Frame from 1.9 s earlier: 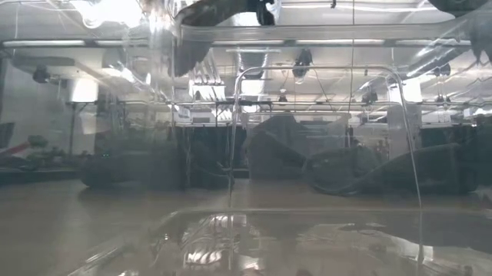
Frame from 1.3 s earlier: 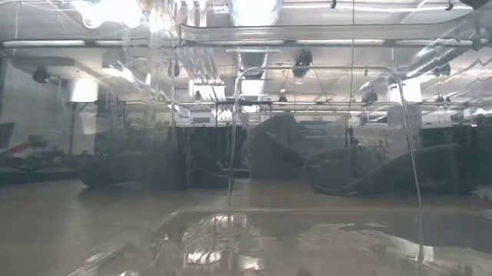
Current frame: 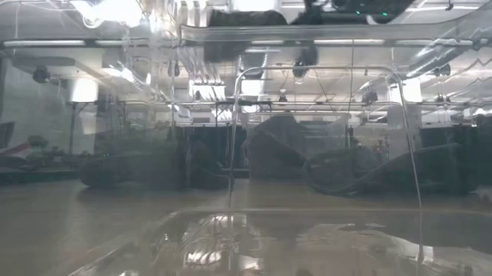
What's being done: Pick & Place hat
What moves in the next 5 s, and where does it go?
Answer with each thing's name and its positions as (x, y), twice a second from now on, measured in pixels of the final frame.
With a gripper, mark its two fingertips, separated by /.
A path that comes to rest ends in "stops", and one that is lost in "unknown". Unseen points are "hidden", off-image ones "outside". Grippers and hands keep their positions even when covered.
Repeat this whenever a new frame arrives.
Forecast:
black cap: (238, 34) (272, 92) (277, 117) (281, 135) (289, 139) stops
robot's left gripper: outside outside outside outside outside (134, 0)/outside (132, 44)/(136, 30) (139, 79)/(143, 68) (162, 113)/(165, 106) (161, 144)/(161, 140) (163, 152)/(163, 150)
robot's right gripper: (277, 38)/(277, 38) (309, 81)/(310, 81) (312, 98)/(313, 98) (309, 105)/(313, 111) (320, 76)/(327, 87) (323, 43)/(328, 56) (313, 38)/(317, 52) (306, 21)/(308, 36) (303, 14)/(304, 30) (301, 8)/(302, 24) (301, 7)/(302, 24)

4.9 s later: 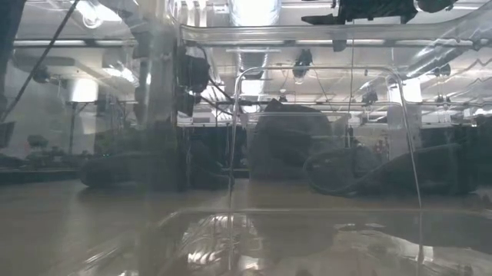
dark green cap: (154, 167) (151, 168) (149, 166) (148, 151) (147, 136) (163, 100) (188, 60) hidden hidden hidden hidden
robot's left gripper: (161, 153)/(161, 150) (165, 154)/(164, 151) (152, 153)/(152, 145) (130, 170)/(130, 164) (126, 152)/(126, 151) (120, 97)/(119, 96) (157, 24)/(157, 24) outside outside outside outside
robot's right gripper: (301, 7)/(302, 24) (301, 7)/(302, 24) (301, 7)/(302, 24) (301, 7)/(302, 24) (301, 7)/(302, 24) (301, 8)/(302, 25) (301, 8)/(302, 25) (302, 8)/(302, 24) (302, 7)/(302, 24) (302, 16)/(303, 32) (302, 23)/(304, 40)

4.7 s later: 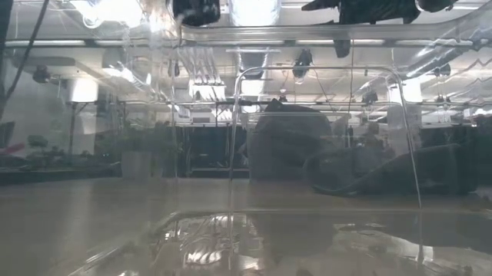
robot's left gripper: outside outside outside outside outside (278, 20)/outside (285, 51)/(292, 36) (301, 94)/(311, 81) (313, 128)/(324, 118) (321, 139)/(333, 129) (324, 145)/(336, 135)
robot's right gripper: (302, 17)/(303, 33) (302, 24)/(304, 40) (302, 24)/(304, 40) (302, 24)/(304, 40) (305, 15)/(304, 33) outside outside outside outside stops

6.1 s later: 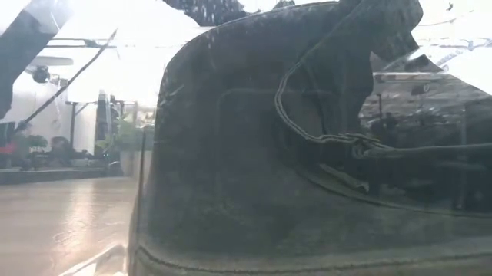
dark green cap: (315, 153) (315, 153) (315, 153) (315, 153) (315, 153) (318, 159) (321, 166) (316, 173) (311, 180) stops
dark grey cap: hidden hidden hidden hidden (384, 3) (359, 9) (327, 17) (325, 36) (323, 55) stops
clear plastic bin: (277, 146) (277, 146) (277, 146) (277, 146) (277, 146) (282, 145) (288, 144) (281, 143) (273, 142) stops
robot's left gripper: (341, 111)/(341, 110) (323, 27)/(323, 26) outside outside outside outside outside outside (243, 9)/outside (226, 29)/(230, 10) outside
robot's right gripper: outside outside outside outside outside outside outside outside outside (357, 32)/(356, 35) (358, 9)/(358, 9)

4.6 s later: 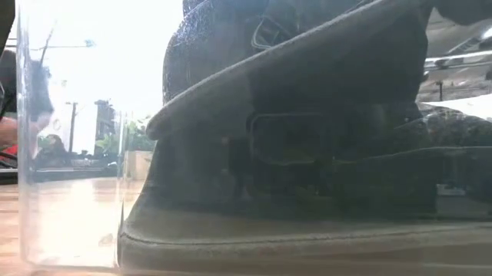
robot's left gripper: (227, 25)/(229, 17) outside outside (141, 37)/(141, 37) (133, 41)/(133, 41) (132, 64)/(132, 64) (131, 74)/(131, 74) stops
robot's right gripper: (357, 29)/(357, 30) (363, 12)/(363, 12) (375, 20)/(375, 20) (395, 47)/(395, 47) (390, 56)/(390, 56) (379, 77)/(379, 77) (379, 93)/(379, 93) stops

